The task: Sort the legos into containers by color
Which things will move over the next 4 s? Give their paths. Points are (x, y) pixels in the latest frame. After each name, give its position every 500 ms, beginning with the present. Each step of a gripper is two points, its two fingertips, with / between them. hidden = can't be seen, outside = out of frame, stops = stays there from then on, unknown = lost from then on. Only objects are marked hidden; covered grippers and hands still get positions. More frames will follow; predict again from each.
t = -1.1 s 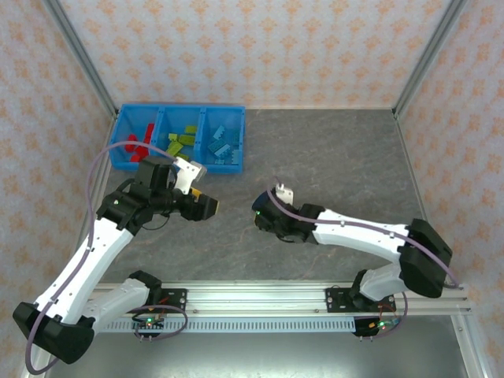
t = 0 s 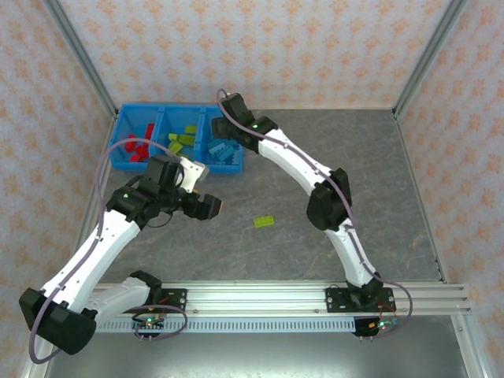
green lego brick: (264, 221) (263, 223) (263, 224) (262, 226) (228, 190) (194, 154) (190, 155) stops
robot's left gripper: (197, 194)/(219, 204) (239, 211)/(260, 229) (257, 213)/(269, 226) (263, 220)/(267, 225) (203, 144)/(209, 145) (175, 127)/(186, 125) (162, 149)/(180, 145) (147, 196)/(176, 189) (148, 188)/(175, 184)
robot's right gripper: (217, 126)/(235, 124) (285, 169)/(309, 169) (316, 207)/(341, 212) (307, 210)/(333, 214) (303, 207)/(328, 211) (304, 205)/(328, 211) (317, 195)/(347, 203) (364, 187)/(390, 202) (348, 175)/(374, 185)

